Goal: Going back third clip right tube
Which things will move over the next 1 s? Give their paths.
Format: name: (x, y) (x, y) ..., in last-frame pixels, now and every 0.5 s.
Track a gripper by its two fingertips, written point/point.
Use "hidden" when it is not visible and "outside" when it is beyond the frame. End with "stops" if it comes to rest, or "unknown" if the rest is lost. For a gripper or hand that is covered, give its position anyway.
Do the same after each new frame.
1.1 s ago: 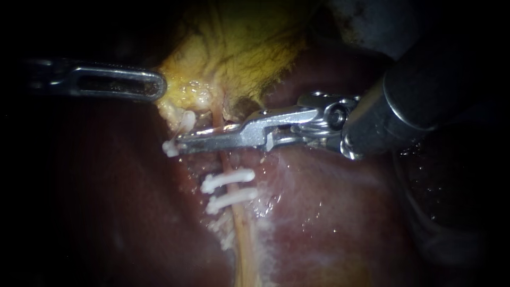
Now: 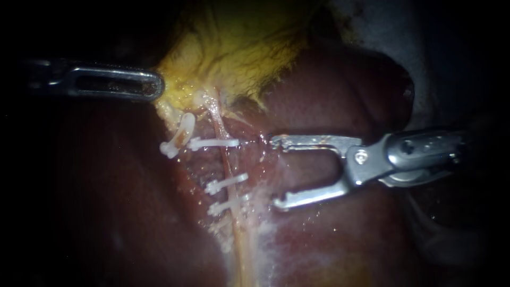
white surgical clip: (214, 143) (218, 145) (238, 146)
yellow-green gallbladder: (233, 53) (237, 54) (253, 53)
left gripper: (164, 84)/(162, 90) (171, 88)/(168, 94) (202, 92)/(200, 98)
right gripper: (271, 142)/(274, 204) (308, 134)/(313, 197) (321, 133)/(326, 196)

